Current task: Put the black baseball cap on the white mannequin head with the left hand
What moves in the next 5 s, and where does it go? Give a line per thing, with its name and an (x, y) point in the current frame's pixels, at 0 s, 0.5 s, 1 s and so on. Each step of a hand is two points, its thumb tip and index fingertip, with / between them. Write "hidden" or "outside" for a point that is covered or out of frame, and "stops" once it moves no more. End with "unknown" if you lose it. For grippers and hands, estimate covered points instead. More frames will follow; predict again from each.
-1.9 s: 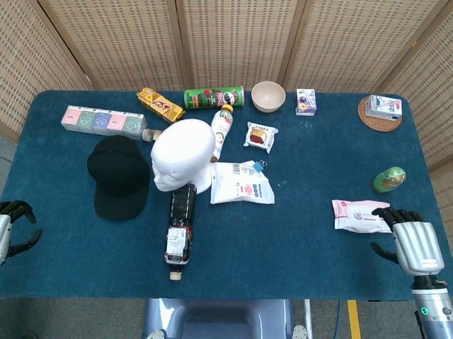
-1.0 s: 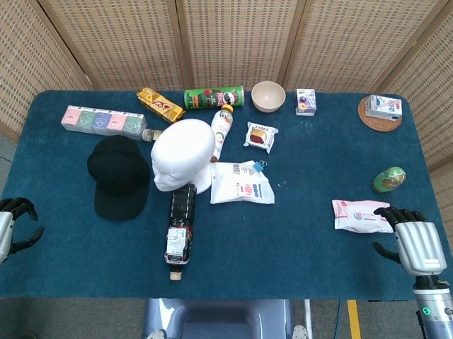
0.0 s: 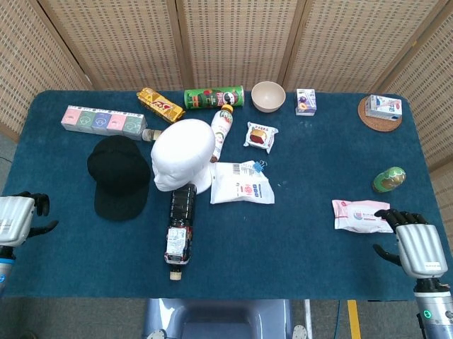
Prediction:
black baseball cap: (119, 177) (119, 177) (119, 177) (119, 177) (119, 175) (120, 170) (120, 155) (121, 143) (114, 139) (103, 133) (113, 124)
left robot hand: (57, 222)/(46, 215) (89, 222)/(81, 214) (107, 224)/(100, 213) (115, 223)/(109, 214) (116, 220)/(111, 209) (118, 214)/(113, 198) (113, 192)/(105, 174) (111, 177)/(110, 164) (104, 168)/(101, 157) (88, 157)/(85, 146) (84, 140)/(83, 120)
right robot hand: (374, 246)/(375, 214) (371, 246)/(372, 215) (375, 247)/(376, 215) (379, 248)/(381, 216) (382, 248)/(384, 216) (384, 247)/(386, 215) (383, 246)/(386, 214) stops

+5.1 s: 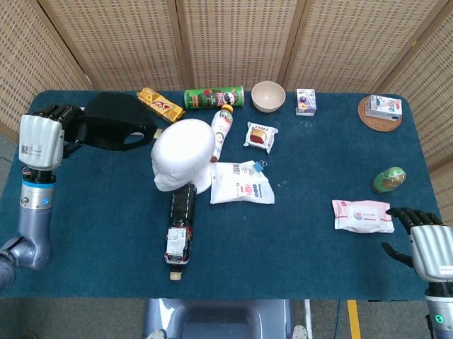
black baseball cap: (115, 122) (156, 93) (198, 105) (200, 126) (193, 130) (190, 134) (187, 133) (183, 140) (180, 151) stops
left robot hand: (84, 137)/(83, 115) (126, 117)/(120, 97) (170, 127)/(167, 113) (172, 152)/(172, 141) (165, 161)/(165, 148) (160, 167)/(161, 154) (156, 160)/(157, 148) (154, 166)/(156, 156) (153, 177)/(156, 169) (153, 179)/(156, 170) (151, 174)/(154, 165)

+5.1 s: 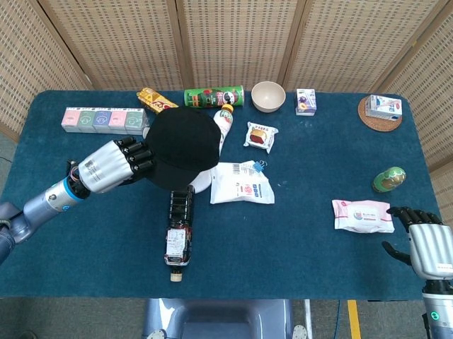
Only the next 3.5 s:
black baseball cap: (181, 148) (179, 148) (176, 152) (173, 153) stops
left robot hand: (151, 172)/(154, 163) (147, 169)/(151, 160) (140, 169)/(145, 157) (132, 172)/(148, 145) (118, 169)/(131, 132) (74, 174)/(74, 149) (32, 193)/(25, 192) (21, 210)/(14, 210)
right robot hand: (383, 242)/(387, 211) (382, 242)/(386, 210) (384, 242)/(388, 211) (384, 242)/(388, 210) (383, 241)/(387, 209) (381, 238)/(384, 206) (379, 237)/(381, 206) (379, 237)/(380, 206)

